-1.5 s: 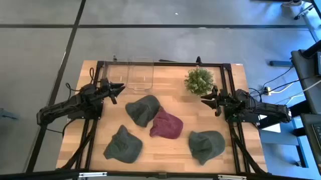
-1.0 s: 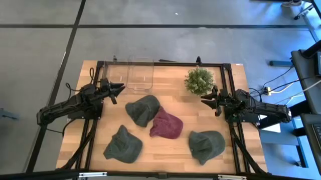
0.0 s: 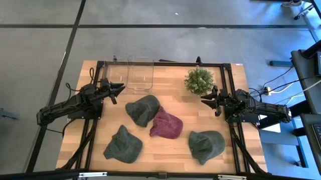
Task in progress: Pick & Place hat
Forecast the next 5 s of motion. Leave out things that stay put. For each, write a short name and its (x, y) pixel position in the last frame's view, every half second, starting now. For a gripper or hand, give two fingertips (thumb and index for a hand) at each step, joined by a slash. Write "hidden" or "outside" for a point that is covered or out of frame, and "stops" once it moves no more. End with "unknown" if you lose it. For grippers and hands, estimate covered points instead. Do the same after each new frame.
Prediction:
dark gray cap: (143, 110) (143, 110) (143, 110) (143, 110) (143, 110) (143, 110) (143, 110) (144, 110) (147, 110) (147, 105) (143, 83)
robot's left gripper: (124, 85)/(126, 87) (124, 85)/(126, 87) (124, 85)/(126, 87) (124, 84)/(125, 87) (124, 82)/(125, 84) (133, 103)/(133, 106) (135, 114)/(136, 116) (132, 117)/(134, 120) (134, 118)/(135, 119) (143, 104)/(143, 105) (146, 73)/(146, 75)
robot's right gripper: (202, 101)/(201, 97) (202, 101)/(201, 97) (202, 100)/(201, 97) (203, 91)/(203, 89) (206, 83)/(207, 82) stops

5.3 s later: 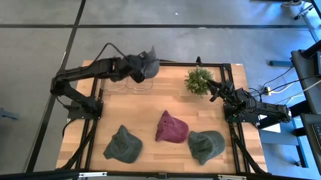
human hand: outside outside (124, 179)/(115, 177) (124, 172)/(118, 170) (119, 171)/(116, 169) (115, 171)/(114, 168) outside outside outside outside outside
robot's left gripper: (144, 58)/(143, 59) (145, 53)/(144, 53) (141, 50)/(139, 50) (138, 54)/(137, 54) (138, 54)/(135, 54) (138, 45)/(134, 46) (143, 51)/(143, 56) (135, 100)/(136, 104) (122, 127)/(126, 129) (115, 139)/(119, 140) (114, 141)/(119, 142)

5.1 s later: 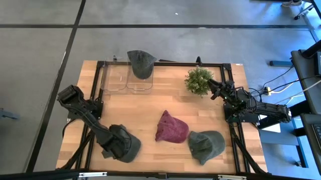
dark gray cap: (122, 145) (125, 145) (124, 144) (124, 143) (126, 131) (131, 101) (140, 73) (147, 64) (144, 67) stops
robot's left gripper: (115, 141)/(119, 142) (112, 137)/(116, 138) (114, 136)/(118, 137) (114, 136)/(116, 137) (123, 133)/(123, 133) (135, 101)/(136, 101) (141, 64)/(141, 64) (142, 55)/(142, 55) (141, 59)/(141, 59) (137, 57)/(137, 57) (137, 59)/(137, 59)

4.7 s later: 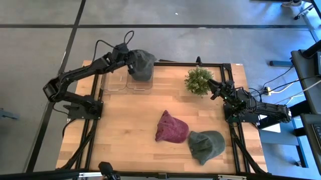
maroon cap: (171, 128) (171, 128) (171, 128) (171, 128) (171, 128) (171, 128) (171, 128) (170, 128) (168, 127) (161, 121) (148, 106)
robot's left gripper: (136, 56)/(136, 56) (138, 59)/(138, 60) (136, 57)/(138, 62) (135, 55)/(138, 60) (153, 99)/(154, 104) (158, 120)/(160, 126) (158, 125)/(160, 130) (159, 125)/(159, 127) (158, 123)/(158, 123) (156, 118)/(156, 118) (149, 104)/(149, 104)

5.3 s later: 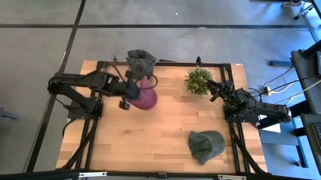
maroon cap: (143, 94) (131, 82) (123, 70) (116, 58) (116, 60) (117, 61) (117, 63) (116, 65) stops
human hand: outside outside outside (83, 178)/(77, 174) (88, 172)/(83, 168) (93, 166)/(89, 162) (97, 162)/(92, 159) (92, 165)/(90, 160) outside outside outside
robot's left gripper: (138, 90)/(138, 90) (123, 69)/(123, 69) (111, 52)/(111, 52) (109, 44)/(109, 44) (109, 49)/(109, 49) (115, 49)/(114, 49) (119, 51)/(117, 52) (123, 43)/(120, 44) (132, 34)/(133, 38) (165, 80)/(165, 85) (183, 108)/(184, 112)
robot's right gripper: (207, 82)/(209, 81) (207, 82)/(209, 81) (207, 82)/(209, 80) (210, 79)/(212, 78) (210, 79)/(212, 78) (210, 79)/(211, 78) (210, 79)/(211, 78) (210, 79)/(211, 78) (209, 79)/(211, 78) (205, 93)/(205, 90) (201, 106)/(199, 103)

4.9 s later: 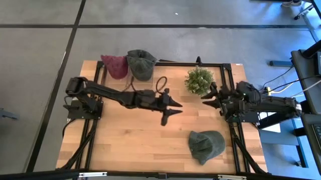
dark gray cap: (206, 146) (206, 146) (206, 146) (206, 146) (206, 146) (206, 146) (205, 145) (189, 125) (178, 103) (176, 92) (175, 93)
robot's left gripper: (182, 106)/(182, 111) (176, 115)/(177, 119) (165, 118)/(166, 122) (165, 119)/(165, 123) (164, 119)/(165, 123) (164, 117)/(165, 122) (164, 117)/(165, 121) (164, 115)/(166, 120) (158, 97)/(160, 101) stops
robot's right gripper: (202, 102)/(201, 99) (198, 124)/(196, 120) (198, 143)/(197, 139) (196, 147)/(193, 139) (195, 145)/(192, 137) (195, 144)/(192, 138) (194, 143)/(193, 141) (182, 124)/(182, 124) (179, 93)/(179, 93) (177, 85)/(177, 85) (177, 87)/(177, 87)

